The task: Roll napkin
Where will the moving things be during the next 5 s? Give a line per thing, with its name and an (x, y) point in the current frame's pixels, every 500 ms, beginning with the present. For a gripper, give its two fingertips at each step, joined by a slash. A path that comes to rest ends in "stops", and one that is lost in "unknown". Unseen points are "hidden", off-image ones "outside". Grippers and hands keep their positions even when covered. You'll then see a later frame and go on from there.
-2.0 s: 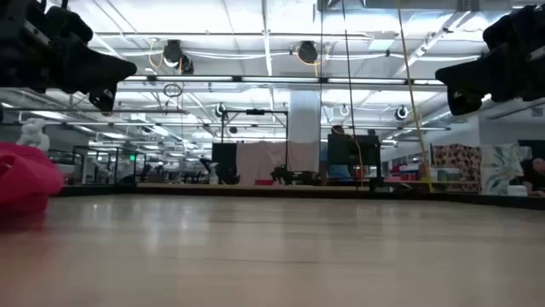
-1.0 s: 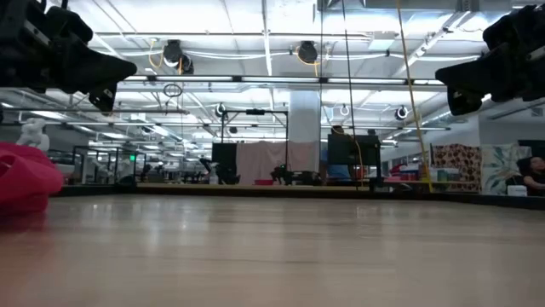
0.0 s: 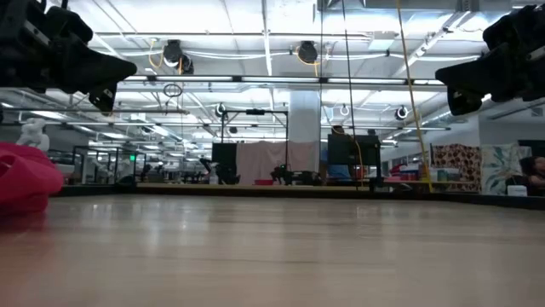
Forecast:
red cloth napkin: (19, 179) (19, 179) (19, 179) (19, 179) (19, 179) (19, 179) (19, 179) (18, 181) (18, 184) (17, 188) (35, 171)
robot's left gripper: (134, 72)/(132, 70) (134, 71)/(132, 70) (134, 72)/(132, 70) (134, 71)/(133, 70) (131, 59)/(130, 57) (105, 15)/(103, 12) (83, 64)/(82, 60) (21, 111)/(17, 97) (5, 164)/(0, 154) outside (40, 150)/(40, 149)

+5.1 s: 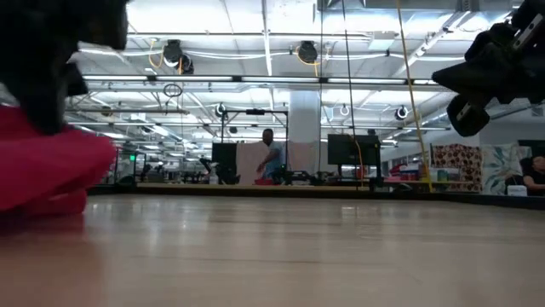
red cloth napkin: (38, 167) (104, 172) (166, 172) (187, 172) (184, 175) (175, 181) (170, 183) (170, 183) (167, 185) (162, 188) (162, 188)
robot's left gripper: (65, 133)/(65, 133) (170, 114)/(170, 114) (221, 98)/(221, 97) (229, 94)/(230, 94) (223, 106)/(224, 106) (220, 106)/(226, 103) (219, 102)/(228, 98) (224, 93)/(232, 88) (214, 102)/(219, 101) (215, 111)/(220, 114) (217, 112)/(221, 117)
robot's right gripper: (434, 77)/(434, 77) (439, 40)/(439, 40) (421, 58)/(421, 59) (370, 81)/(366, 93) (283, 125)/(289, 127) (252, 139)/(262, 130) (260, 160)/(261, 159) (264, 149)/(264, 149) (270, 165)/(277, 154) (270, 173)/(271, 172) (271, 156)/(271, 156)

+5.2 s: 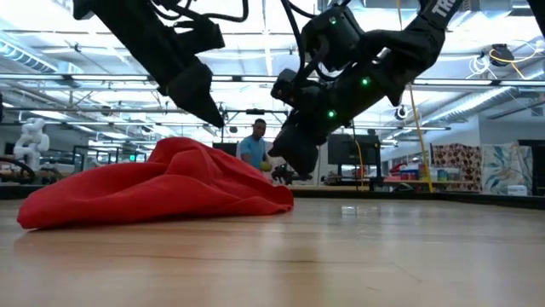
red cloth napkin: (162, 188) (162, 188) (157, 187) (151, 187) (149, 187) (147, 186) (155, 185) (168, 186) (184, 183) (214, 174) (225, 167)
robot's left gripper: (217, 122)/(222, 127) (214, 139)/(220, 150) (214, 148)/(213, 161) (216, 149)/(217, 156) (219, 149)/(221, 154) (218, 151)/(220, 155) (194, 160)/(194, 165) (244, 135)/(249, 144) (252, 137)/(252, 138) (252, 79)/(252, 79) (261, 44)/(261, 44)
robot's right gripper: (269, 153)/(269, 153) (267, 165)/(267, 165) (274, 185)/(275, 184) (269, 181)/(271, 170) (260, 171)/(267, 164) (267, 186)/(269, 183) (282, 139)/(282, 139) (281, 142)/(281, 142) (284, 151)/(284, 151) (320, 133)/(321, 131) (300, 135)/(305, 139)

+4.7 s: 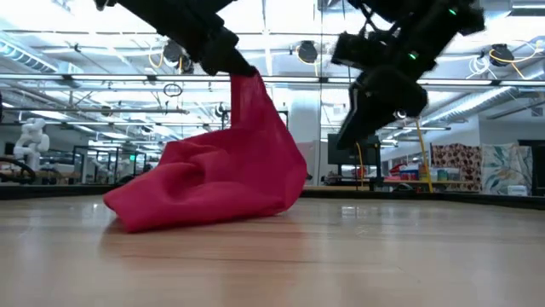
red cloth napkin: (224, 171) (226, 165) (228, 160) (246, 151) (248, 156) (240, 160) stops
robot's left gripper: (253, 70)/(253, 70) (260, 31)/(260, 31) (259, 5)/(259, 5) (258, 7)/(258, 7) (250, 35)/(250, 35) (241, 49)/(241, 49) (245, 48)/(245, 48) (240, 37)/(240, 37) (237, 43)/(237, 43) (236, 46)/(236, 46) (229, 58)/(230, 58)
robot's right gripper: (336, 148)/(335, 145) (290, 148)/(293, 154) (260, 128)/(257, 139) (287, 194)/(288, 194) (308, 207)/(307, 206) (279, 170)/(273, 168) (278, 170)/(277, 170) (332, 221)/(332, 221) (300, 182)/(298, 180) (262, 194)/(266, 191) (295, 160)/(295, 159)

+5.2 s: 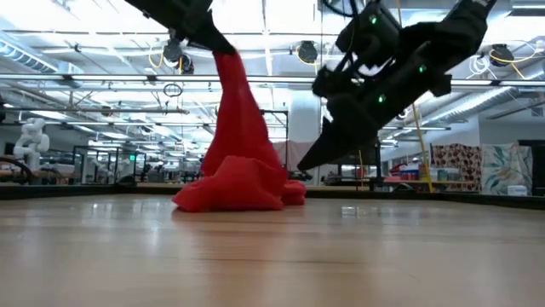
red cloth napkin: (239, 160) (242, 153) (250, 151) (255, 153) (256, 152) (256, 151) (253, 153) (250, 153) (254, 150) (262, 143) (278, 124)
robot's left gripper: (234, 49)/(234, 49) (243, 28)/(243, 28) (246, 24)/(246, 24) (243, 32)/(243, 32) (244, 25)/(244, 25) (245, 19)/(245, 19) (243, 30)/(243, 30) (244, 32)/(244, 32) outside (240, 7)/(240, 7) (237, 27)/(237, 27)
robot's right gripper: (298, 170)/(300, 170) (260, 200)/(267, 205) (292, 198)/(292, 198) (314, 213)/(317, 212) (333, 181)/(334, 180) (278, 155)/(281, 160) (263, 124)/(263, 124) (275, 129)/(276, 130) (307, 146)/(303, 148) (349, 189)/(344, 188) (311, 127)/(311, 127)

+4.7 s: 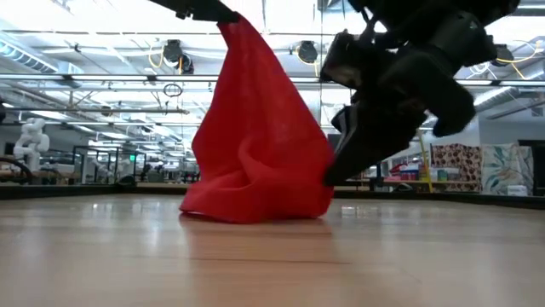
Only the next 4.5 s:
red cloth napkin: (255, 148) (298, 104) (321, 98) (322, 133) (323, 169) (319, 182) (313, 184) (310, 164) (309, 132) (308, 100)
robot's left gripper: (238, 17)/(238, 17) (238, 18)/(238, 18) outside (228, 29)/(228, 29) (238, 80)/(238, 80) (218, 102)/(218, 101) (193, 109)/(193, 109) (225, 112)/(225, 112) (275, 21)/(275, 21) outside
robot's right gripper: (324, 182)/(323, 182) (338, 57)/(338, 57) outside (394, 62)/(394, 62) (431, 143)/(427, 148) (404, 143)/(401, 149) (454, 197)/(447, 199) (434, 192)/(433, 192) (412, 29)/(412, 29) outside

